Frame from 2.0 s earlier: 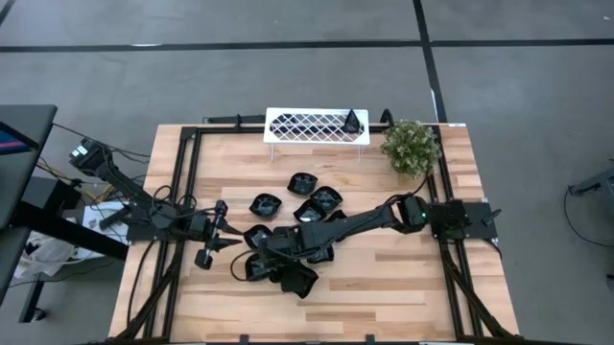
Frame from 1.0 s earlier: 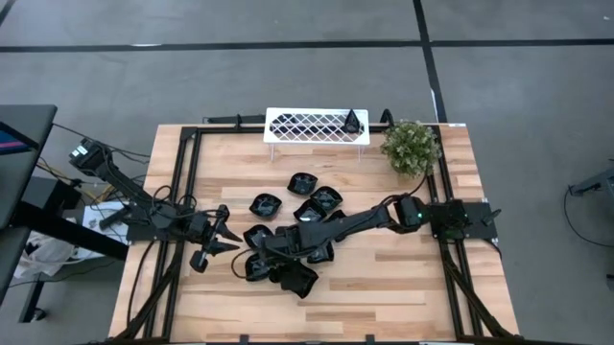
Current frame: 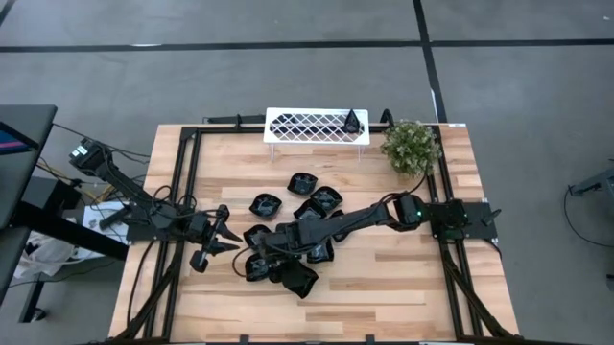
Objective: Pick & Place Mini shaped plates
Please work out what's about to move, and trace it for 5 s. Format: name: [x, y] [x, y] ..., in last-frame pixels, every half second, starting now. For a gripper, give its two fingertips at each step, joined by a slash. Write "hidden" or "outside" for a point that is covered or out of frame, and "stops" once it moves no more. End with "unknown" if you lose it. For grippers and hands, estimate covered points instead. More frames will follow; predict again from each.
black square mini bowl: [301, 280] [311, 289] stops
black triangular mini plate: [279, 273] [278, 274] [278, 274] [279, 274] [274, 278] [285, 270] [298, 259] [309, 244] [310, 229] [306, 220] [305, 216]
robot's left gripper: [242, 242]/[239, 248] [242, 242]/[239, 248] [242, 242]/[239, 248] [242, 242]/[239, 248] [242, 241]/[240, 246] [247, 239]/[245, 244] [266, 240]/[264, 245] [286, 224]/[286, 231] [298, 225]/[298, 232] [299, 221]/[299, 228] [299, 220]/[299, 227]
robot's right gripper: [284, 267]/[283, 259] [284, 271]/[283, 262] [284, 266]/[283, 264] [287, 265]/[287, 264] [280, 267]/[280, 267] [294, 259]/[294, 259] [303, 242]/[303, 242] [319, 230]/[319, 230] [316, 217]/[316, 217] [310, 215]/[310, 215] [305, 207]/[305, 207]

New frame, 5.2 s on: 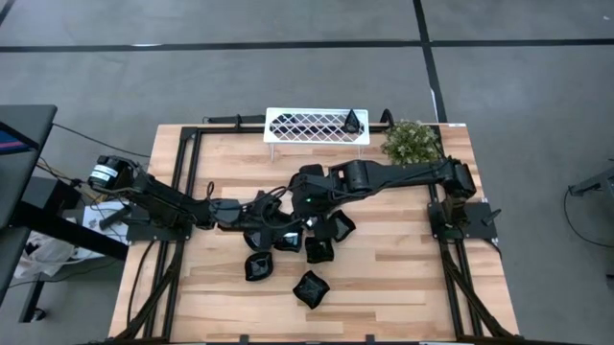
black triangular mini plate: [304, 215] [304, 214] [303, 212] [301, 205] [298, 202] [296, 196] [299, 200] [299, 200] [299, 200] [300, 200] [306, 194]
robot's left gripper: [299, 220]/[299, 227] [299, 221]/[299, 223] [299, 218]/[299, 219] [297, 205]/[297, 206] [297, 203]/[297, 204] [295, 196]/[296, 197] [295, 200]/[296, 201] stops
robot's right gripper: [305, 207]/[305, 207] [306, 208]/[306, 208] [304, 207]/[302, 200] [316, 185]/[318, 175] [343, 198]/[345, 191] [338, 200]/[341, 194] [309, 210]/[314, 198] [305, 200]/[311, 188] [306, 194]/[309, 189] stops

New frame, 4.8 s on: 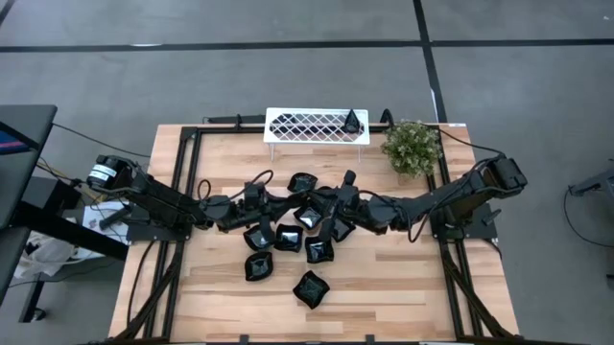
black triangular mini plate: [300, 199] [313, 186] [327, 173] [338, 153] [347, 128] [351, 118] stops
robot's left gripper: [296, 202]/[296, 203] [296, 204]/[297, 208] [281, 198]/[282, 207] [258, 192]/[258, 201] [257, 191]/[257, 200] [257, 191]/[257, 200] [257, 191]/[257, 200] [257, 191]/[257, 200] [257, 191]/[257, 200] [264, 207]/[262, 217] [267, 225]/[264, 235]
robot's right gripper: [307, 192]/[307, 192] [304, 191]/[304, 191] [319, 178]/[319, 178] [353, 122]/[353, 122] [352, 97]/[352, 97] [350, 101]/[350, 101] [352, 107]/[352, 107] [352, 107]/[353, 107] [346, 105]/[348, 103] [334, 149]/[335, 147] [335, 218]/[335, 215]

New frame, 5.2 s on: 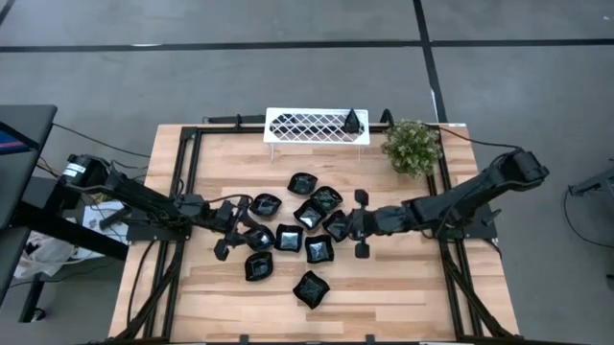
robot's right gripper: [333, 227]/[333, 224] [328, 227]/[329, 224] [328, 226]/[328, 223] [348, 244]/[347, 241] [343, 251]/[342, 248] [343, 245]/[342, 242] [344, 241]/[342, 235] stops

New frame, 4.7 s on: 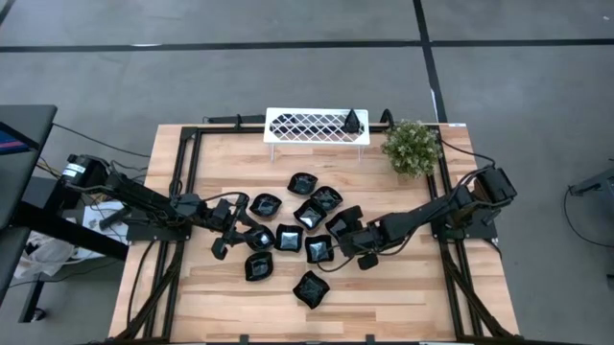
black square mini bowl: [341, 227] [341, 227] [344, 228] [338, 211] [322, 158] [323, 122] stops
robot's right gripper: [346, 241]/[344, 234] [347, 240]/[345, 234] [349, 239]/[349, 238] [341, 229]/[341, 229] [316, 159]/[316, 159] [322, 130]/[322, 130] [321, 136]/[321, 136] [321, 140]/[320, 136] [320, 142]/[319, 133] [324, 159]/[323, 150] [342, 253]/[337, 246]

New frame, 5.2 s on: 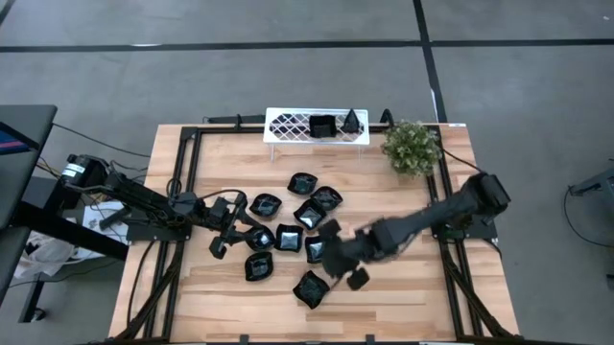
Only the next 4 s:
black square mini bowl: [319, 249] [319, 249] [319, 251] [319, 251] [320, 251] [320, 249] [320, 241] [318, 234] [309, 191]
robot's right gripper: [327, 259]/[323, 251] [324, 270]/[322, 262] [324, 265]/[322, 257] [324, 263]/[323, 257] [324, 262]/[324, 262] [328, 258]/[328, 258] [328, 250]/[328, 250] [327, 248]/[327, 248] [311, 204]/[311, 204]

